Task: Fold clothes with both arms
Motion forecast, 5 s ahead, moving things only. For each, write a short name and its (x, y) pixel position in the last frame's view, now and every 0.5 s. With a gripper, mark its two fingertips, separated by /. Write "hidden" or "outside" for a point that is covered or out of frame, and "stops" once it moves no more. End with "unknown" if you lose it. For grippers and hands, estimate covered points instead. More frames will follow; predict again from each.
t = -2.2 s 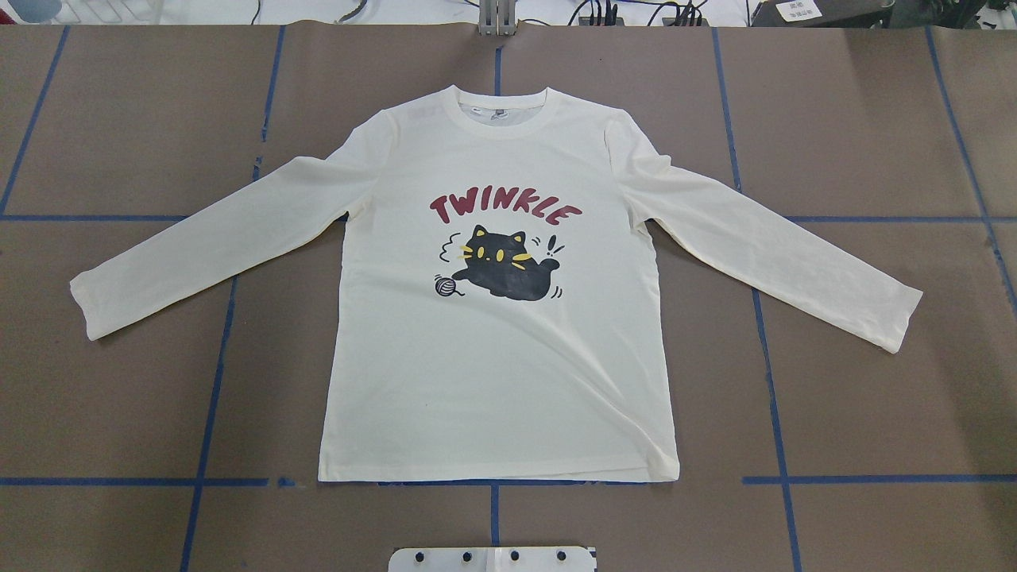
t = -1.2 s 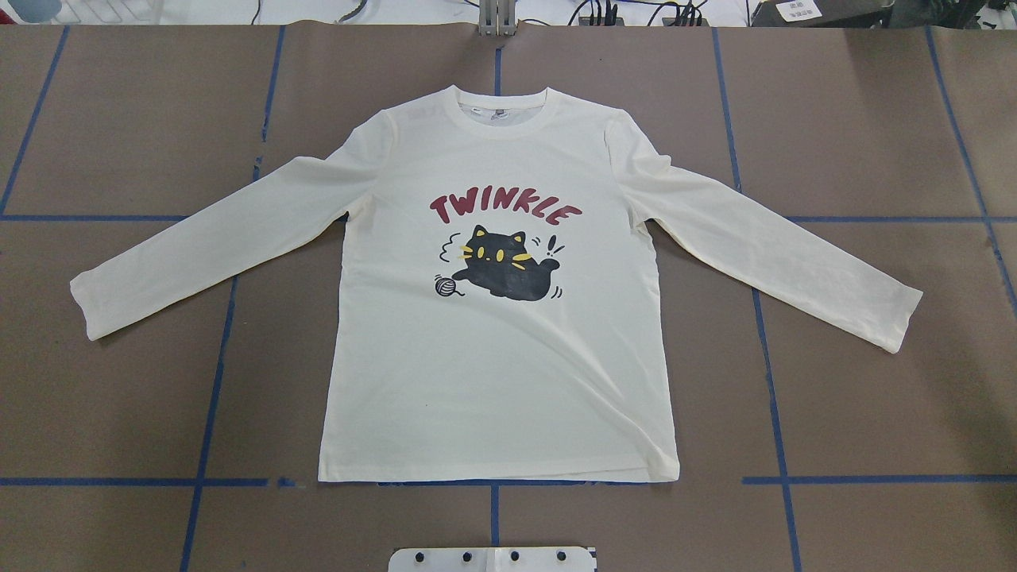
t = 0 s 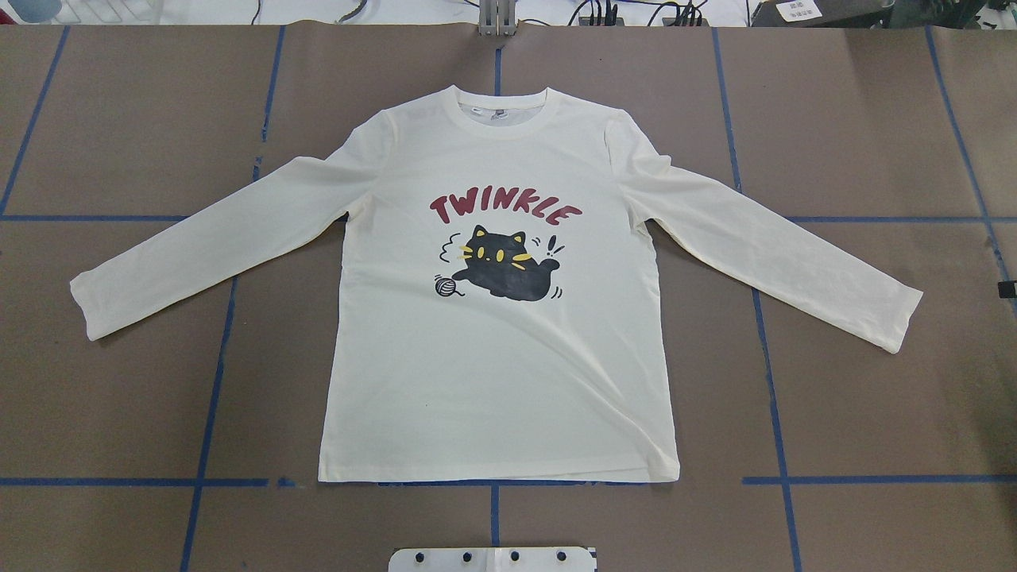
white long-sleeved shirt: (497, 286) (497, 286) (497, 286) (497, 286) (497, 286) (496, 286) (492, 285) (482, 284) (470, 284) (464, 285) (460, 287)
robot's right gripper: (1003, 288)/outside (916, 281)/(958, 278) (883, 284)/(921, 280) (887, 289)/(919, 286) (891, 291)/(911, 289) (897, 288)/(898, 287) (871, 261)/(872, 261) (788, 186)/(789, 186) (643, 116)/(645, 116) (485, 149)/(486, 150) (404, 157)/(405, 158)

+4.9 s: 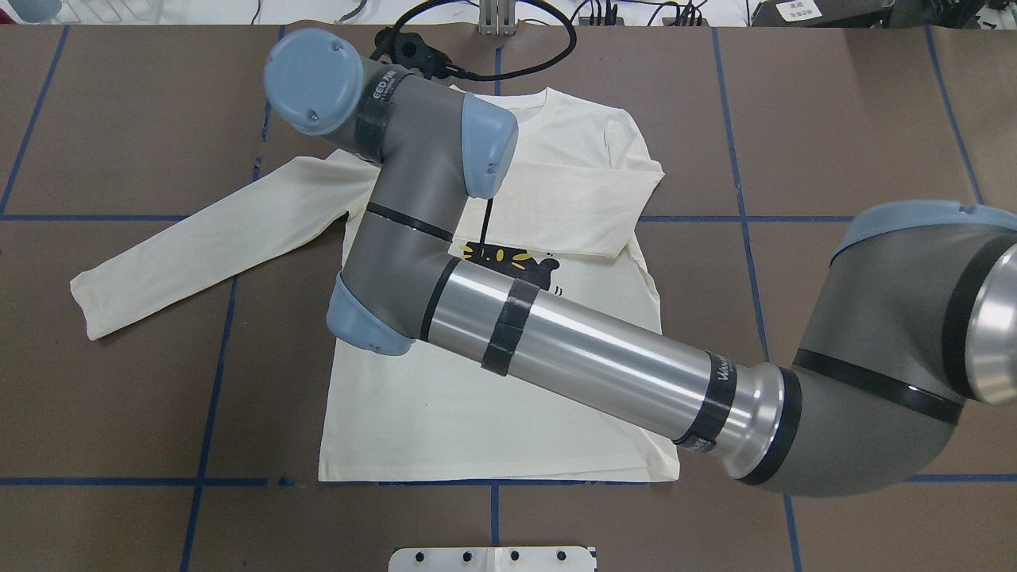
robot's left gripper: outside outside outside outside outside/(28, 259) (24, 278)/(67, 316) (63, 315)/(99, 349) (80, 327)/(107, 353) (86, 328)/(109, 350) (100, 330)/(101, 332) (133, 259)/(134, 259)
robot's right gripper: (418, 160)/(419, 160) (362, 138)/(377, 147) (333, 102)/(393, 133) (483, 92)/(548, 108) (699, 122)/(766, 118) (902, 186)/(965, 169) (957, 209)/outside stops

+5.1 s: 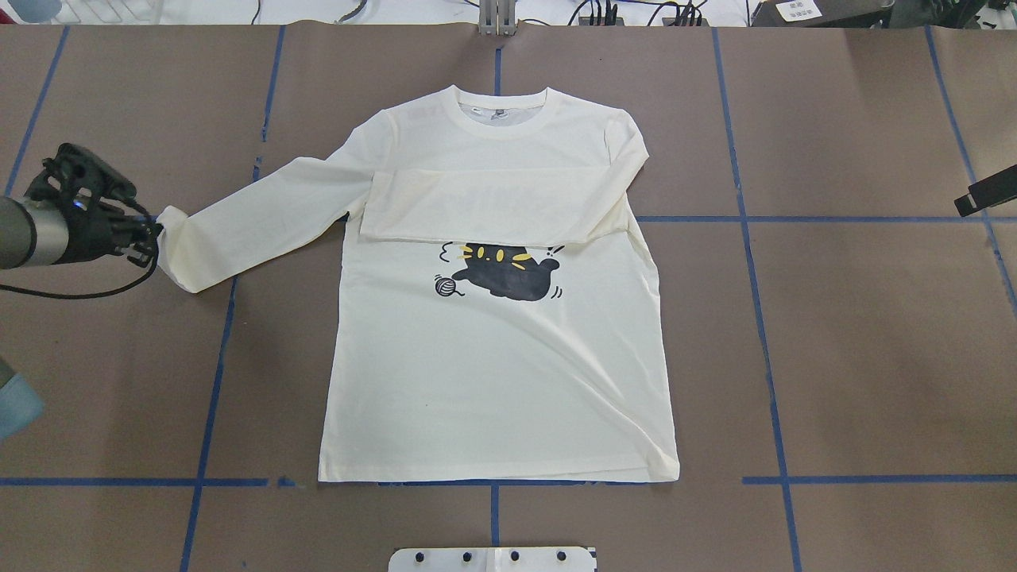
white long-sleeved shirt: (472, 286) (482, 287) (491, 289) (498, 290) stops
robot's left gripper: (158, 230)/(158, 231) (279, 146)/(279, 147) (465, 144)/(465, 144) (566, 189)/(566, 189) (609, 209)/(610, 209) (638, 211)/(664, 209) (601, 213)/(667, 217) (449, 242)/(509, 257) (328, 299)/(389, 312) (305, 406)/(349, 404) (320, 458)/(348, 454)
robot's right gripper: (961, 208)/outside (963, 208)/outside (965, 207)/outside (968, 209)/outside (969, 209)/outside (967, 207)/outside (919, 197)/(983, 191) (773, 252)/(834, 261) (705, 359)/(764, 379) (708, 389)/(767, 414) (708, 386)/(767, 411)

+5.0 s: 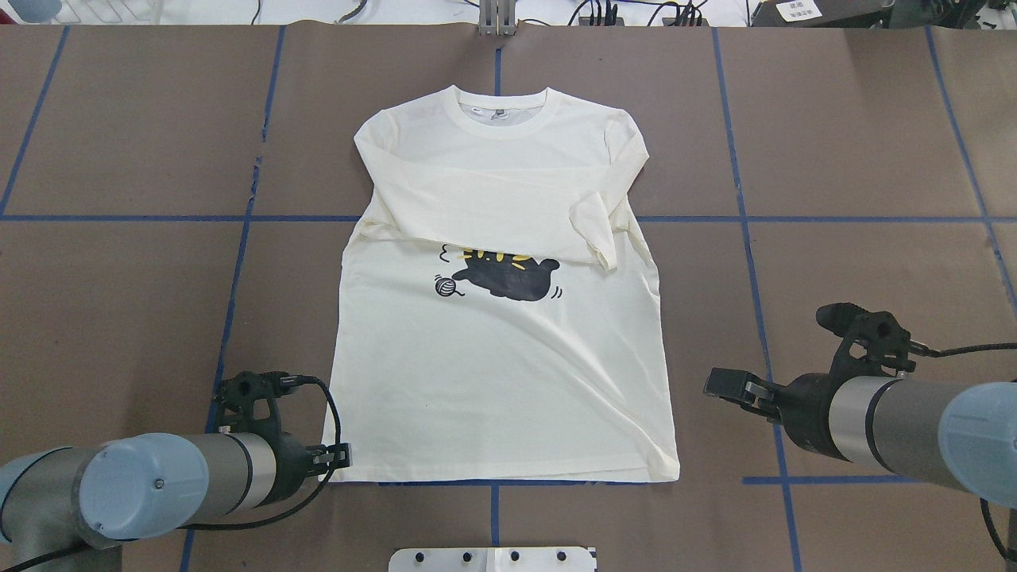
robot's left gripper: (320, 458)/(348, 454) (314, 465)/(342, 461) (314, 470)/(338, 467) (319, 473)/(335, 471) (328, 475)/(329, 475) (332, 473)/(333, 473) (335, 470)/(336, 470) (334, 462)/(335, 462) stops
robot's right gripper: (708, 386)/(767, 411) (708, 386)/(767, 411) (708, 386)/(768, 412) (708, 386)/(768, 411) (708, 386)/(768, 411) (701, 395)/(754, 421) (663, 411)/(708, 437) (654, 436)/(697, 460) (654, 455)/(693, 476) (657, 464)/(681, 477) (669, 470)/(669, 471)

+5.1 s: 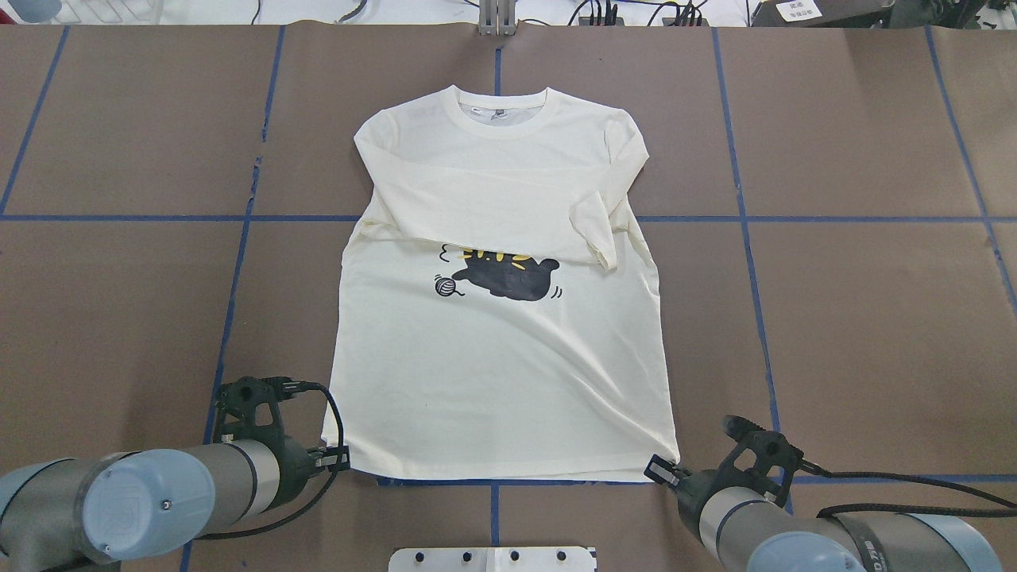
white long-sleeved shirt: (501, 292) (504, 336) (506, 349) (502, 338) (493, 306) (497, 303) stops
robot's left gripper: (332, 454)/(333, 454) (281, 495)/(283, 495) (247, 511)/(248, 511) (285, 325)/(287, 325) (295, 225)/(296, 225) (335, 208)/(336, 208) (339, 213)/(340, 213) (329, 218)/(353, 223) (293, 309)/(350, 322) (312, 385)/(351, 389) (320, 390)/(350, 393)
robot's right gripper: (670, 468)/(671, 469) (721, 507)/(722, 508) (772, 496)/(773, 497) (721, 368)/(723, 369) (678, 266)/(680, 267) (655, 215)/(656, 215) (646, 210)/(647, 210) (638, 212)/(663, 220) (644, 215)/(703, 228) stops

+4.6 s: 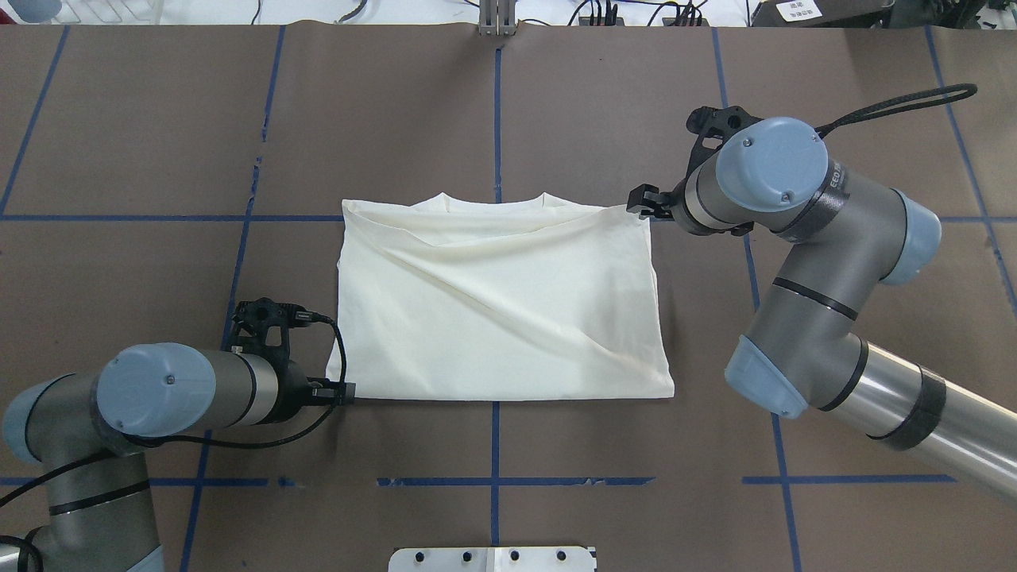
white long-sleeved shirt: (499, 299) (499, 299) (497, 298) (464, 281) (437, 256) (421, 218) stops
robot's left gripper: (313, 387)/(350, 391) (320, 390)/(351, 393) (333, 386)/(334, 386) (280, 289)/(281, 289) (293, 162)/(294, 162) (318, 93)/(319, 94) (285, 101)/(316, 111) (265, 112)/(314, 129) (264, 120)/(313, 135) stops
robot's right gripper: (644, 214)/(704, 227) (644, 213)/(704, 226) (644, 214)/(704, 227) (644, 214)/(704, 227) (642, 211)/(703, 225) (644, 211)/(705, 228) (600, 224)/(658, 244) (529, 211)/(572, 234) (505, 222)/(542, 243) (498, 234)/(529, 252) (505, 243)/(521, 251)

